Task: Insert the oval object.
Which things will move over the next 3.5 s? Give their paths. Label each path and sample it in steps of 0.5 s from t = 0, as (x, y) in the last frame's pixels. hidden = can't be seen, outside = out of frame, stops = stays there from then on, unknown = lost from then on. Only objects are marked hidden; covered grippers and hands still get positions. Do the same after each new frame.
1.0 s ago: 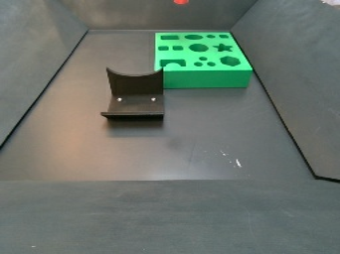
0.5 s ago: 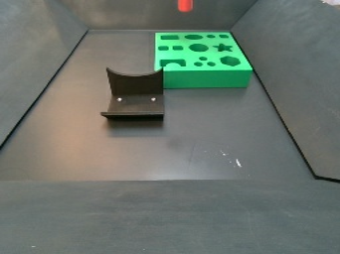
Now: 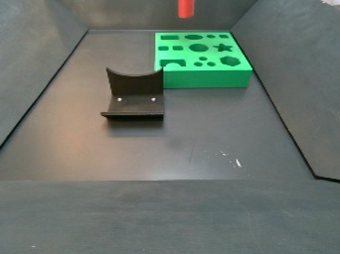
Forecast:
red oval peg: (186, 8) (187, 12) (189, 17) (192, 19) (196, 19) (196, 19) (195, 20) (196, 22)

